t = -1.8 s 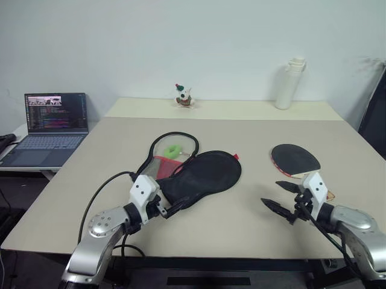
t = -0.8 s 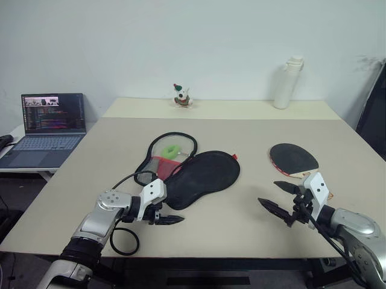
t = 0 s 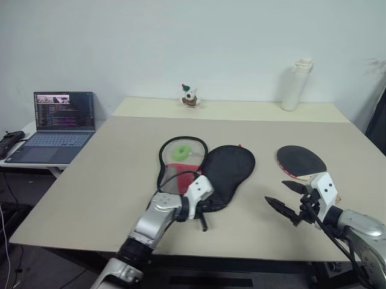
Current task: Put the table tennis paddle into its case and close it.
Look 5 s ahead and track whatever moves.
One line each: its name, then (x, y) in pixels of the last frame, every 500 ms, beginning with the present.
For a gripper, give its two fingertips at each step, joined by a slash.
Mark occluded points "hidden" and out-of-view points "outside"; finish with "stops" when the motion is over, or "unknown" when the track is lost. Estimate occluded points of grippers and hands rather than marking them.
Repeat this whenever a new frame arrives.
black and red paddle case: (205, 173) (213, 171) (213, 171) (212, 171) (208, 171) (209, 171) (214, 172) (218, 173) stops
table tennis paddle: (305, 169) (300, 167) (299, 166) (298, 166) (292, 164) (291, 163) (291, 163) (290, 163) (291, 162) (290, 162) (294, 160)
green ring zipper pull: (182, 152) (189, 154) (190, 155) (188, 155) (183, 155) (183, 156) (187, 156) stops
left gripper: (222, 204)/(226, 207) (231, 198)/(241, 207) (204, 186)/(214, 201) (177, 176)/(185, 191) (172, 171)/(179, 185) (176, 172)/(183, 186) (182, 174)/(188, 189) (188, 176)/(194, 192) (191, 177)/(197, 193) stops
right gripper: (281, 182)/(264, 196) (288, 177)/(269, 191) (277, 180)/(259, 191) (258, 184)/(241, 190) (242, 183)/(227, 187) (243, 182)/(236, 185) (255, 175)/(249, 181) (266, 164)/(257, 175) (290, 158)/(278, 169) (297, 166)/(286, 175) (301, 171)/(297, 174)

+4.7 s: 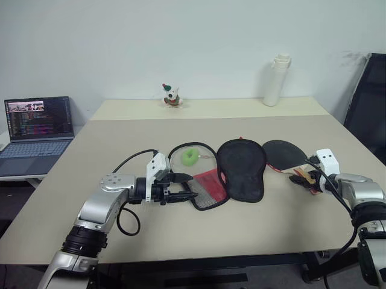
black and red paddle case: (218, 173) (218, 173) (218, 173) (218, 173) (218, 173) (218, 173) (218, 173) (218, 173) (225, 171) (243, 166) (243, 168)
table tennis paddle: (289, 162) (284, 156) (260, 145) (247, 152) (241, 160) (241, 163) (241, 163) (242, 163) (245, 164) (248, 165) (244, 164)
left gripper: (193, 178)/(198, 194) (192, 179)/(197, 195) (190, 181)/(195, 198) (188, 177)/(194, 193) (185, 166)/(192, 182) (185, 164)/(192, 179) (173, 166)/(181, 180) (169, 174)/(173, 180) (186, 168)/(188, 170) (225, 148)/(226, 150) (227, 147)/(229, 149)
right gripper: (299, 170)/(289, 177) (291, 168)/(287, 171) (264, 161)/(260, 163) (251, 169)/(247, 171) (245, 176)/(241, 178) (246, 175)/(240, 176) (249, 162)/(232, 168) (255, 163)/(238, 177) (266, 165)/(251, 181) (290, 163)/(272, 177) (293, 165)/(275, 176)

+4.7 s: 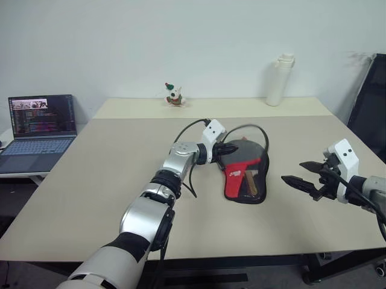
black and red paddle case: (244, 167) (242, 168) (241, 169) (239, 169) (239, 169) (239, 169) (236, 168) (219, 175) (210, 188) (217, 203) (220, 208)
table tennis paddle: (245, 164) (243, 164) (241, 163) (240, 163) (240, 163) (240, 163) (237, 163) (220, 169) (211, 181) (218, 195) (220, 199)
green ring zipper pull: hidden hidden hidden (190, 157) (190, 157) (190, 157) (187, 157) (179, 158) (177, 160) (182, 165) (182, 169)
left gripper: (236, 146)/(239, 148) (220, 148)/(222, 150) (203, 151)/(205, 153) (194, 153)/(195, 155) (194, 154)/(195, 156) (194, 155)/(195, 157) (187, 161)/(188, 163) (181, 180)/(182, 182) (180, 196)/(181, 198) (183, 200)/(184, 203) (183, 197)/(184, 199)
right gripper: (299, 164)/(281, 177) (289, 167)/(271, 176) (279, 169)/(261, 175) (273, 170)/(255, 174) (270, 171)/(252, 174) (267, 171)/(250, 175) (251, 172)/(245, 175) (232, 179)/(227, 182) (223, 193)/(218, 195) (230, 208)/(226, 211) (236, 205)/(228, 208)

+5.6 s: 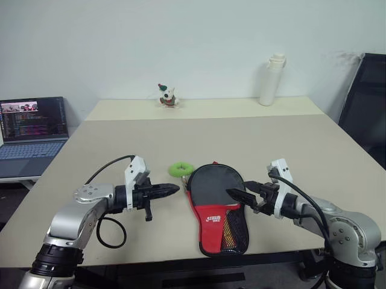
green ring zipper pull: (181, 169) (180, 169) (179, 169) (178, 169) (178, 169) (184, 166) hidden hidden (259, 164) (249, 166) (247, 166)
left gripper: (179, 187)/(180, 189) (179, 179)/(181, 181) (182, 176)/(183, 178) (184, 173)/(186, 175) (183, 173)/(185, 175) (187, 170)/(189, 172) (199, 157)/(201, 160) (225, 157)/(227, 160) (253, 164)/(254, 167) (253, 155)/(250, 164) (228, 138)/(239, 146)
right gripper: (242, 183)/(226, 190) (235, 180)/(218, 188) (228, 178)/(210, 187) (221, 176)/(203, 187) (213, 184)/(198, 195) (224, 189)/(209, 199) (225, 193)/(210, 204) (222, 201)/(207, 212) (222, 204)/(207, 214) (221, 202)/(206, 212) (236, 200)/(220, 214)

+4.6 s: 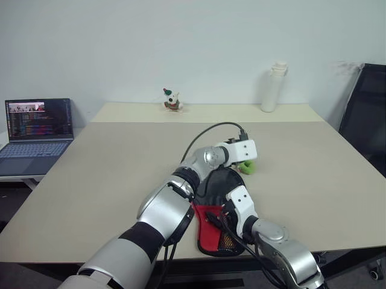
black and red paddle case: (218, 210) (220, 210) (219, 210) (219, 210) (221, 210) (225, 212) (228, 214) (232, 217) (227, 216) (224, 214) (223, 214)
table tennis paddle: (218, 202) (221, 202) (220, 202) (220, 202) (221, 202) (225, 204) (229, 206) (233, 209) (229, 207) (226, 206) (224, 206)
green ring zipper pull: (246, 166) (246, 166) (244, 165) (244, 165) (256, 167) (270, 188) (274, 222) (277, 255) (271, 248) (267, 242) (266, 241)
left gripper: (252, 152)/(247, 163) (226, 146)/(236, 154) (216, 177)/(224, 189) (217, 179)/(224, 192) (220, 182)/(227, 196) (225, 184)/(231, 198) (230, 185)/(236, 199) (235, 186)/(241, 199) (224, 184)/(230, 196) (206, 176)/(212, 188) (197, 182)/(203, 194)
right gripper: (220, 202)/(205, 212) (243, 190)/(226, 202) (266, 148)/(249, 153) (253, 154)/(243, 162) (260, 163)/(255, 170) (273, 186)/(270, 190) (274, 219)/(270, 224) (274, 252)/(270, 258) (270, 215)/(261, 221) (263, 178)/(249, 185) (253, 179)/(242, 183)

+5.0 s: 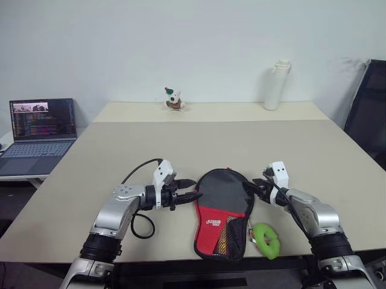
black and red paddle case: (223, 214) (221, 213) (219, 204) (221, 205) (221, 205) (221, 205) (221, 205) (221, 205) (223, 205) stops
table tennis paddle: (224, 206) (222, 204) (220, 196) (221, 196) (221, 196) (221, 196) (221, 196) (222, 197) (223, 197) stops
green ring zipper pull: (266, 241) (262, 238) (259, 231) (261, 231) (261, 231) (261, 231) (265, 224) (271, 220) (266, 251) (261, 283) (242, 281)
left gripper: (197, 182)/(203, 194) (196, 185)/(203, 198) (199, 187)/(206, 200) (209, 175)/(215, 188) (223, 176)/(229, 198) (228, 178)/(234, 199) (227, 178)/(233, 199) (227, 179)/(233, 200) (229, 180)/(235, 201) stops
right gripper: (253, 179)/(242, 183) (242, 172)/(238, 175) (235, 163)/(231, 166) (239, 155)/(226, 164) (270, 202)/(258, 216) (268, 216)/(253, 229) (270, 213)/(263, 219) (274, 212)/(271, 215) (271, 246)/(267, 250) (267, 279)/(264, 284) (252, 265)/(250, 284)

